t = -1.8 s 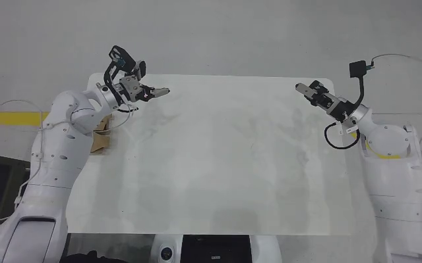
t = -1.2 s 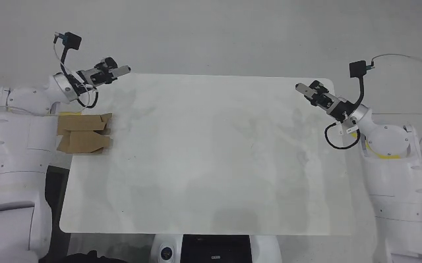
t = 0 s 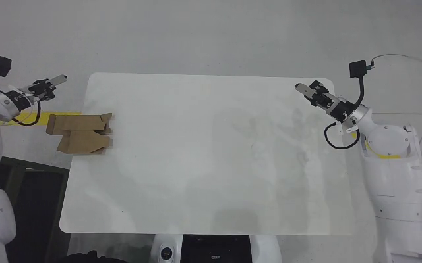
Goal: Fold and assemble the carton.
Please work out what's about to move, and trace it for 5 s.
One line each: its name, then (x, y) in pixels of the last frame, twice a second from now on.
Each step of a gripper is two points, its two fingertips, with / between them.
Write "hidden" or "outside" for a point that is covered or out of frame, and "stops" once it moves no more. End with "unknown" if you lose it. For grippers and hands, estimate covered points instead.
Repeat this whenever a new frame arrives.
brown cardboard carton: (82, 133) (82, 133) (82, 133) (82, 133) (83, 119) (87, 97) (106, 69) (140, 57) (167, 56) (183, 70) (199, 85)
robot's left gripper: (49, 91)/(64, 77) (31, 115)/(55, 98) (35, 122)/(65, 112) (43, 123)/(67, 117) (56, 110)/(56, 110) (46, 77)/(46, 77) (67, 45)/(67, 45) (109, 29)/(109, 29) (136, 26)/(136, 26) (162, 38)/(162, 38) (174, 48)/(174, 48)
robot's right gripper: (297, 86)/(305, 85) (297, 86)/(305, 85) (297, 86)/(305, 85) (297, 86)/(305, 85) (297, 86)/(305, 85) (297, 86)/(305, 85) (297, 86)/(305, 85) (297, 86)/(305, 85) (297, 86)/(305, 85) (268, 99)/(268, 100) (246, 101)/(243, 103)

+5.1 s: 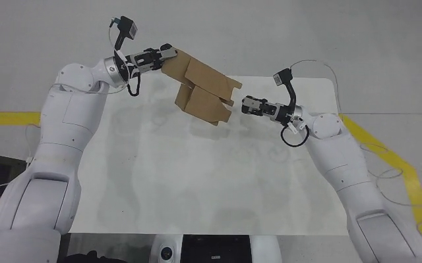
brown cardboard carton: (202, 87) (205, 96) (205, 98) (212, 84) (215, 77) (209, 77) (214, 79) (215, 77) (209, 82) (206, 82) (203, 96)
robot's left gripper: (176, 52)/(176, 52) (183, 61)/(183, 61) (182, 63)/(182, 62) (165, 61)/(161, 51) (180, 84)/(180, 87) (189, 93)/(195, 100) (194, 90)/(199, 90) (196, 90)/(196, 90) (188, 96)/(189, 96) (183, 91)/(183, 91) (180, 101)/(180, 101)
robot's right gripper: (244, 101)/(240, 103) (230, 103)/(226, 103) (223, 102)/(223, 102) (232, 89)/(232, 89) (234, 81)/(234, 81) (228, 81)/(228, 81) (231, 84)/(231, 84) (245, 78)/(239, 87) (243, 80)/(240, 87) (247, 79)/(243, 87) (245, 82)/(242, 91)

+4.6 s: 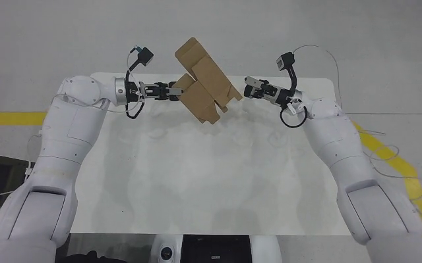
brown cardboard carton: (205, 82) (203, 99) (219, 130) (226, 139) (227, 134) (225, 124) (216, 102) (215, 93) (212, 94) (208, 102) (211, 119)
robot's left gripper: (183, 91)/(183, 91) (181, 105)/(181, 105) (196, 134)/(196, 134) (202, 139)/(202, 139) (201, 135)/(201, 135) (190, 112)/(187, 104) (190, 106)/(186, 97) (194, 110)/(193, 97) (198, 103)/(198, 103) (191, 107)/(191, 107) (195, 125)/(195, 125)
robot's right gripper: (247, 79)/(243, 87) (246, 83)/(242, 93) (244, 101)/(243, 108) (234, 122)/(233, 124) (225, 128)/(225, 128) (230, 113)/(230, 113) (222, 89)/(222, 90) (222, 82)/(222, 83) (221, 83)/(221, 83) (242, 81)/(234, 91) (246, 93)/(238, 103)

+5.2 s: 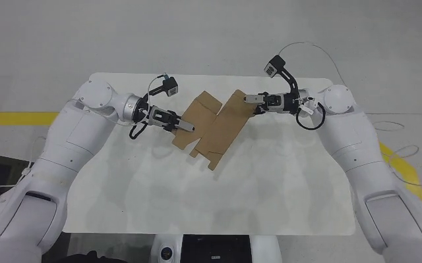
brown cardboard carton: (214, 128) (213, 136) (213, 141) (213, 141) (212, 142) (211, 141) (211, 137) (214, 121) (210, 105) stops
robot's left gripper: (194, 129)/(194, 129) (193, 137)/(193, 137) (193, 141)/(193, 141) (193, 141)/(193, 141) (193, 141)/(193, 141) (193, 140)/(193, 140) (192, 139)/(193, 138) (178, 122)/(177, 108) (179, 107)/(174, 87) (182, 103)/(175, 82) (179, 98)/(168, 75)
robot's right gripper: (247, 99)/(240, 108) (248, 103)/(243, 114) (245, 108)/(239, 121) (242, 114)/(235, 127) (239, 117)/(234, 129) (231, 126)/(230, 129) (230, 128)/(230, 128) (234, 114)/(234, 114) (231, 103)/(231, 103) stops

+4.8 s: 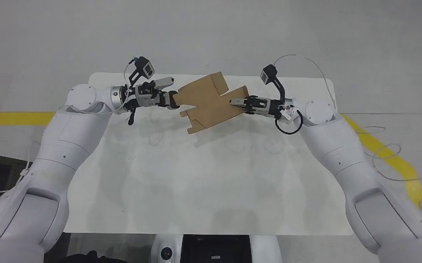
brown cardboard carton: (210, 103) (206, 104) (205, 102) (205, 102) (205, 103) (204, 103) (206, 102) (201, 110) (202, 114) (205, 118) (207, 121)
robot's left gripper: (180, 101)/(171, 79) (180, 96)/(170, 74) (181, 96)/(175, 77) (185, 101)/(186, 92) (187, 102)/(187, 99) (185, 100)/(186, 97) (185, 98)/(185, 97) (186, 101)/(186, 101) (190, 108)/(190, 108) (191, 112)/(191, 112) (191, 113)/(191, 113)
robot's right gripper: (230, 101)/(230, 102) (225, 102)/(225, 102) (224, 101)/(224, 101) (224, 101)/(224, 101) (224, 101)/(224, 101) (223, 102)/(223, 102) (226, 101)/(226, 101) (245, 87)/(240, 94) (224, 101)/(214, 109) (223, 101)/(216, 108) (219, 103)/(211, 112)

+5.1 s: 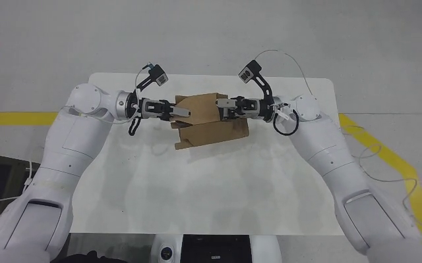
brown cardboard carton: (208, 122) (209, 122) (210, 122) (211, 122) (213, 119) (213, 117) (213, 116) (212, 114) (209, 116) (206, 119) (203, 122)
robot's left gripper: (190, 114)/(190, 113) (192, 117)/(192, 117) (193, 118)/(193, 118) (190, 120)/(188, 113) (187, 118)/(172, 100) (191, 114)/(175, 96) (193, 112)/(185, 103) (183, 104)/(173, 94) (183, 105)/(176, 94) (184, 106)/(174, 96) (180, 101)/(171, 92)
robot's right gripper: (219, 102)/(211, 111) (212, 110)/(208, 117) (206, 112)/(205, 115) (206, 114)/(206, 114) (207, 111)/(207, 111) (202, 111)/(202, 111) (199, 110)/(199, 110) (207, 105)/(207, 105) (199, 119)/(199, 119) (191, 126)/(191, 126) (201, 110)/(201, 110)

